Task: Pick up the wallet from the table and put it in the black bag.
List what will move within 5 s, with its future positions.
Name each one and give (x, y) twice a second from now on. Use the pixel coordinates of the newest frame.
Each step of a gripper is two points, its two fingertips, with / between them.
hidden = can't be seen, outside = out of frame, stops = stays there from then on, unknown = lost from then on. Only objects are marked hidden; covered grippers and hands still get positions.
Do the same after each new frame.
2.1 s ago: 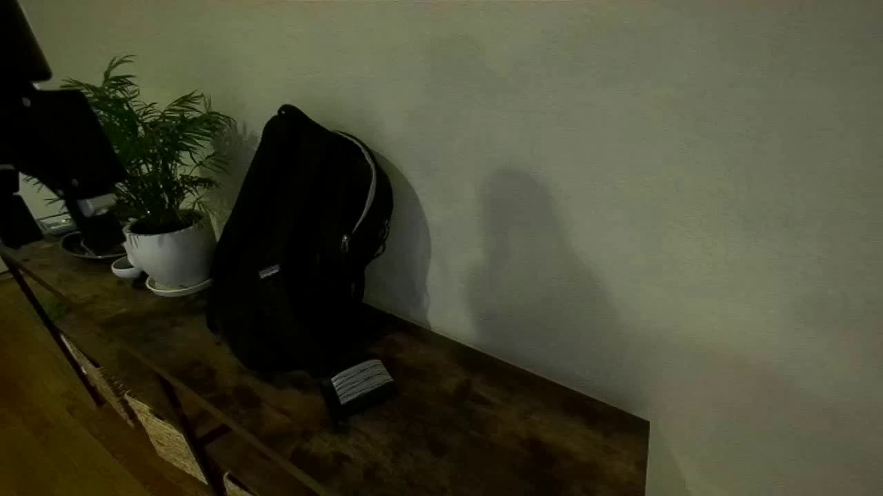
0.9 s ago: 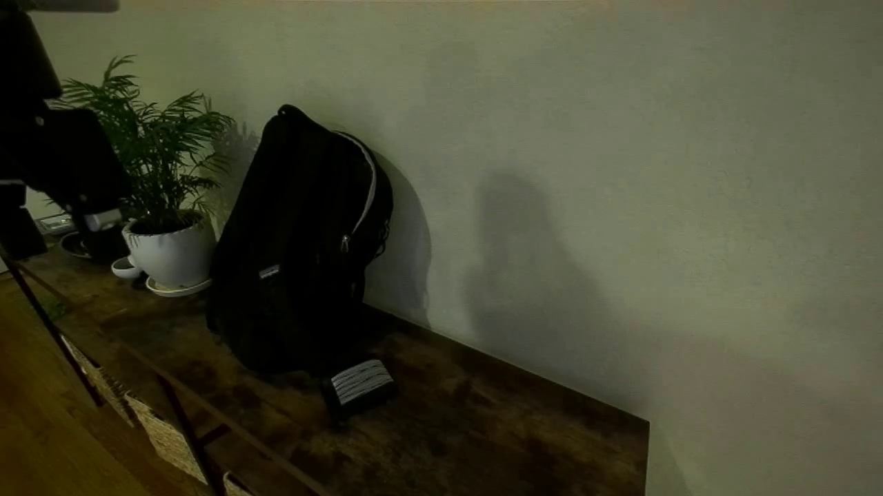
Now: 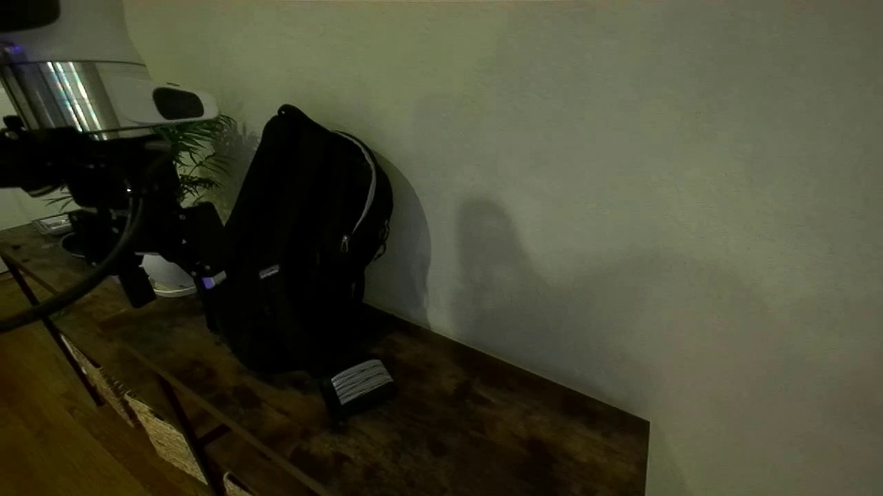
black two-finger robot gripper: (221, 311)/(142, 303) (228, 314)/(152, 306) (260, 337)/(191, 324) (305, 367)/(242, 349) (319, 373)/(257, 356) (333, 376)/(270, 361) (348, 379)/(282, 366) (360, 386)/(291, 373) (366, 386)/(297, 373) (362, 382)/(297, 370) (361, 387)/(299, 377)

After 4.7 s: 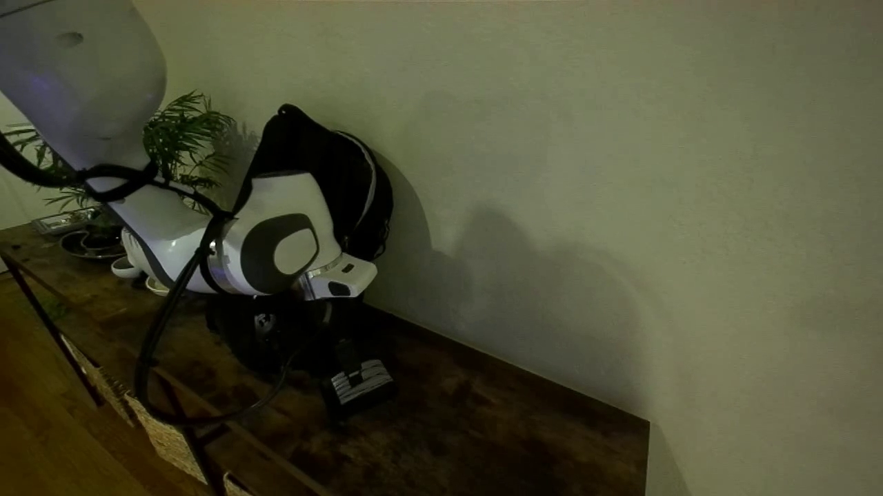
black wallet with grey striped panel: (360, 389) (360, 389) (362, 387) (364, 386) (371, 373) (380, 351) (387, 361) (390, 360) (395, 364) (403, 380) (409, 393)
black two-finger robot gripper: (356, 383)/(292, 371) (366, 391)/(305, 382) (369, 378)/(323, 375) (372, 369)/(339, 370) (378, 356)/(351, 358) (389, 332)/(362, 336) (394, 348)/(369, 348) (396, 353)/(373, 351) (400, 364)/(380, 360) (408, 388)/(389, 380) (414, 403)/(395, 394)

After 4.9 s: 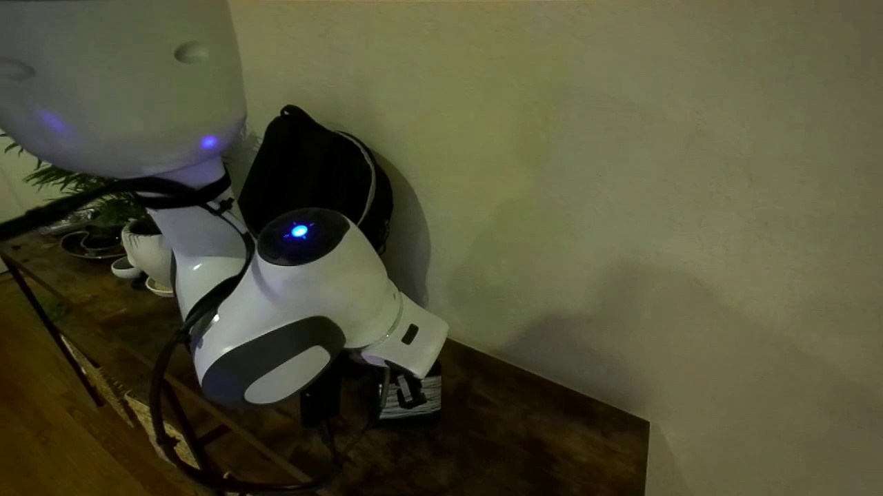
black wallet with grey striped panel: (408, 393) (416, 394) (420, 403) (426, 401) (432, 394) stops
black two-finger robot gripper: (413, 404)/(395, 394) (420, 401)/(401, 393) (423, 408)/(403, 399) (433, 414)/(396, 399) (436, 421)/(377, 396) (408, 422)/(347, 395) (393, 404)/(327, 384) (381, 388)/(312, 372) (383, 386)/(314, 370) (406, 375)/(337, 367) (431, 365)/(360, 365)

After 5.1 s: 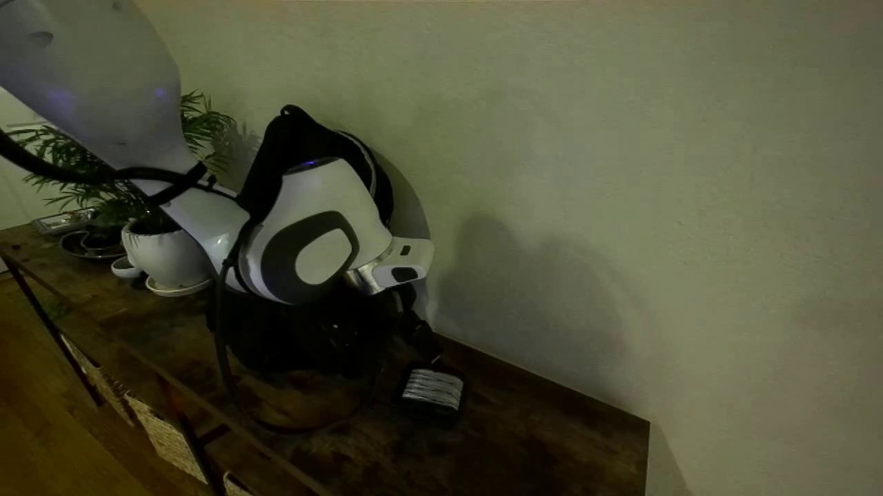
black wallet with grey striped panel: (432, 393) (432, 393) (432, 393) (432, 393) (432, 393) (432, 393) (432, 394) (433, 400) (432, 408) (431, 417) (432, 426)
black two-finger robot gripper: (437, 362)/(366, 365) (461, 361)/(392, 361) (466, 355)/(402, 358) (463, 366)/(402, 365) (458, 363)/(400, 364) (458, 366)/(400, 367) (459, 374)/(401, 373) (458, 389)/(402, 381) (455, 401)/(398, 389) (453, 408)/(394, 399) (453, 418)/(393, 408)

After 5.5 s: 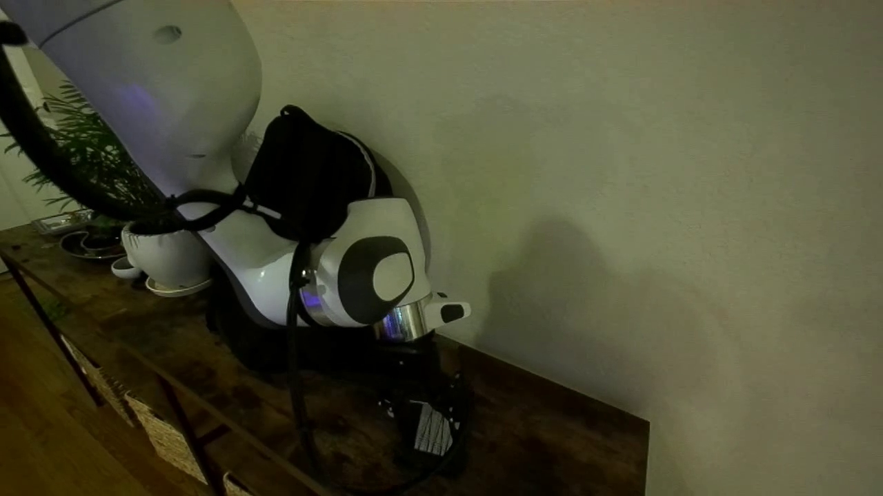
black wallet with grey striped panel: (433, 434) (436, 435) (437, 435) (437, 435) (437, 436) (437, 437) (443, 436) (449, 433) (433, 418) (418, 404) (416, 407)
black two-finger robot gripper: (454, 427)/(392, 416) (443, 425)/(383, 416) (437, 426)/(379, 417) (441, 431)/(384, 420) (447, 434)/(389, 424) (450, 434)/(394, 428) (448, 429)/(409, 426) (442, 422)/(425, 422) (426, 406)/(409, 407) (411, 391)/(395, 393) (409, 394)/(393, 391)

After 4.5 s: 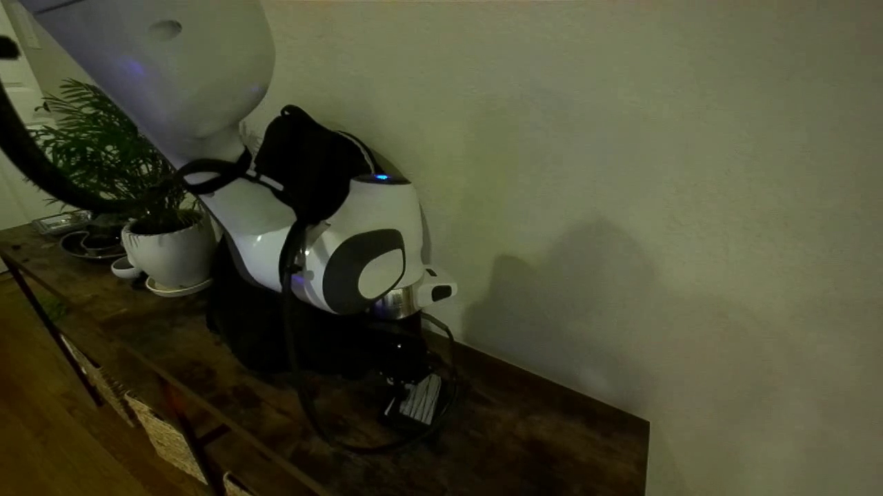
black wallet with grey striped panel: (418, 404) (416, 407) (413, 410) (411, 413) (407, 407) (405, 403) (410, 403) (415, 400) (414, 390) stops
black two-finger robot gripper: (411, 391)/(395, 393) (409, 394)/(393, 391) (407, 397)/(392, 390) (406, 399)/(390, 388) (404, 395)/(390, 383) (406, 394)/(391, 381) (417, 400)/(392, 380) (433, 399)/(391, 369) (446, 381)/(387, 346) (463, 366)/(400, 337) (469, 374)/(404, 350)

